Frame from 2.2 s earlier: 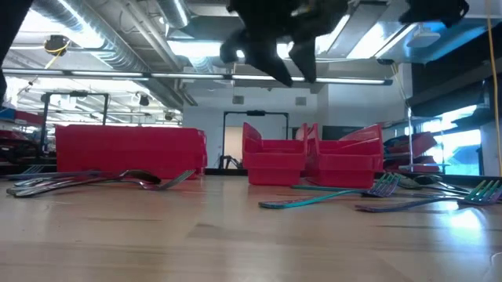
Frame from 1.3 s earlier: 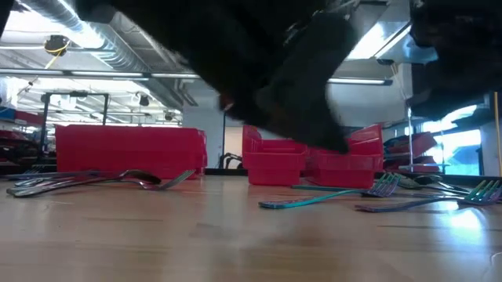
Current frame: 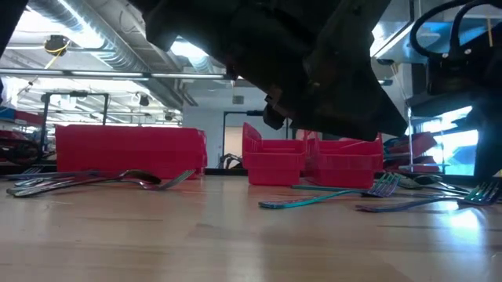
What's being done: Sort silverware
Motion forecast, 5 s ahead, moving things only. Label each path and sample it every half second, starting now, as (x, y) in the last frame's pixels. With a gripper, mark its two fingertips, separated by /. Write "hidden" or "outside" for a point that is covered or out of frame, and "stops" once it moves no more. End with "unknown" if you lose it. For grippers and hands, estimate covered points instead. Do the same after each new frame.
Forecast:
iridescent purple fork: (434, 201) (430, 197) (430, 197) (430, 174) (429, 159) (429, 157) (428, 156) (428, 154) (429, 154) stops
robot's left gripper: (378, 137)/(403, 132) (374, 175)/(402, 173) (390, 150)/(421, 140) (377, 160)/(409, 146) (386, 139)/(419, 119) (376, 184)/(412, 155) (425, 121)/(453, 74) (410, 137)/(433, 95) (401, 136)/(419, 98) (389, 143)/(406, 108) (395, 140)/(410, 111)
robot's right gripper: (484, 181)/(484, 181) (495, 184)/(495, 184) (496, 184)/(496, 184) (498, 191)/(498, 191) (499, 204)/(499, 204) stops

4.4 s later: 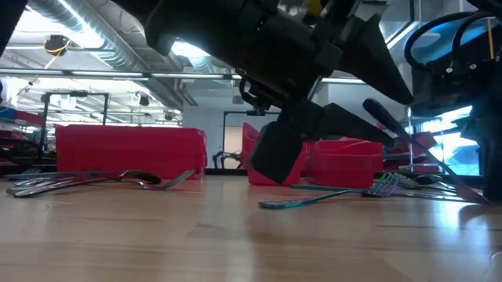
iridescent purple fork: (430, 154) (431, 155) (433, 156) (432, 157) (427, 157) (424, 157) (424, 157) (424, 157) (424, 156) (424, 147) (421, 103)
robot's left gripper: (392, 138)/(409, 103) (395, 140)/(410, 111) (399, 137)/(414, 107) (398, 139)/(415, 108) (398, 138)/(415, 108) (393, 140)/(410, 111) (391, 140)/(406, 114) (394, 130)/(399, 122) (392, 131)/(393, 130) (394, 130)/(394, 130) (393, 111)/(393, 111)
robot's right gripper: (496, 203)/(496, 203) (495, 202)/(495, 202) (495, 202)/(495, 202) (490, 201)/(490, 201) (494, 202)/(494, 202) (498, 203)/(498, 203) (498, 203)/(498, 203) (498, 203)/(498, 203) outside (476, 146)/(468, 150) (404, 64)/(404, 67)

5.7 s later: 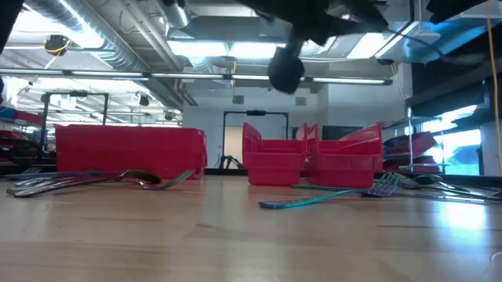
iridescent purple fork: (417, 42) (297, 46) (207, 42) (187, 35) (174, 43) (145, 64) (136, 81) (132, 100) (134, 114) (141, 125) hidden
robot's left gripper: (385, 23)/(385, 23) (271, 28)/(271, 28) (182, 25)/(182, 25) (167, 21)/(167, 21) (161, 19)/(161, 19) (133, 49)/(133, 49) (123, 68)/(123, 68) (123, 91)/(123, 91) (125, 104)/(125, 104) (128, 117)/(128, 117) (133, 124)/(133, 124)
robot's right gripper: (431, 11)/(433, 22) (428, 10)/(431, 21) (426, 11)/(430, 21) outside outside/(331, 5) (288, 21)/(300, 32) (275, 33)/(284, 42) (274, 43)/(282, 51) (276, 50)/(283, 56) (269, 54)/(277, 60) (269, 56)/(277, 62)

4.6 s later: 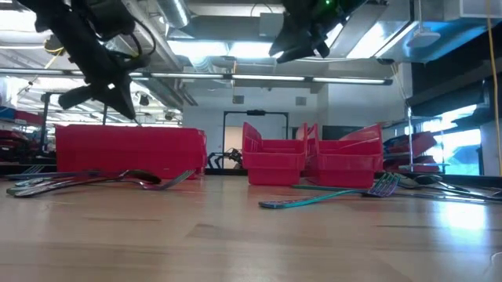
robot's left gripper: (132, 119)/(132, 119) (132, 125)/(133, 124) (123, 129)/(130, 126) (106, 134)/(115, 132) (94, 136)/(104, 134) (145, 102)/(151, 98) (189, 36)/(186, 30) (208, 65)/(200, 58) (227, 110)/(217, 101) (227, 99)/(217, 87) (228, 104)/(220, 92)
robot's right gripper: (269, 55)/(276, 62) (269, 56)/(277, 62) (268, 63)/(275, 68) (267, 62)/(273, 68) (267, 62)/(273, 67) (268, 63)/(273, 68) (285, 77)/(287, 84) (318, 76)/(322, 85) (363, 121)/(363, 122) (383, 174)/(383, 174) (384, 173)/(384, 173)

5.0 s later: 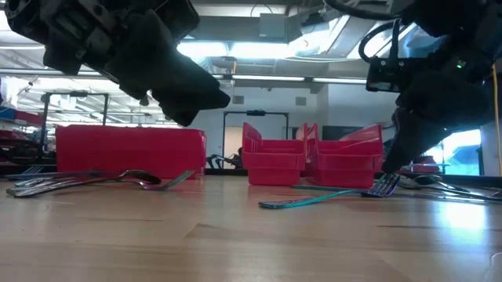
iridescent teal fork: (333, 195) (328, 191) (328, 183) (329, 174) (328, 170) (320, 172) (320, 172) (321, 172) (323, 171) stops
robot's left gripper: (228, 104)/(220, 92) (236, 98)/(230, 86) (219, 136)/(220, 121) (196, 146)/(208, 125) (191, 155)/(206, 135) (234, 170)/(263, 130) (222, 184)/(253, 146) (238, 179)/(266, 143) (252, 166)/(277, 130) (263, 154)/(286, 118) (259, 158)/(281, 124)
robot's right gripper: (384, 173)/(384, 173) (390, 176)/(390, 176) (396, 186)/(396, 186) stops

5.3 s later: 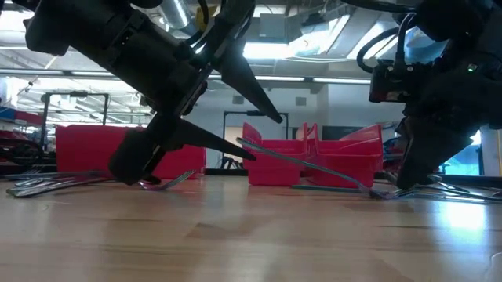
iridescent teal fork: (325, 170) (325, 170) (325, 170) (325, 170) (325, 170) (325, 170) (325, 170) (325, 170) (330, 165) (330, 163) (328, 153)
robot's left gripper: (259, 156)/(281, 123) (255, 163)/(277, 132) (259, 161)/(280, 129) (261, 161)/(282, 130) (259, 171)/(281, 140) (267, 175)/(288, 144) (273, 168)/(283, 153) (275, 164)/(281, 155) (285, 153)/(286, 151) (285, 150)/(285, 150) (295, 130)/(295, 130)
robot's right gripper: (400, 190)/(400, 190) (401, 190)/(401, 190) (401, 190)/(401, 190) (400, 190)/(400, 190) (399, 189)/(399, 189) (400, 190)/(400, 190) (400, 190)/(400, 190) (400, 190)/(400, 190) (399, 189)/(399, 189) (384, 167)/(383, 167) (380, 96)/(382, 105)

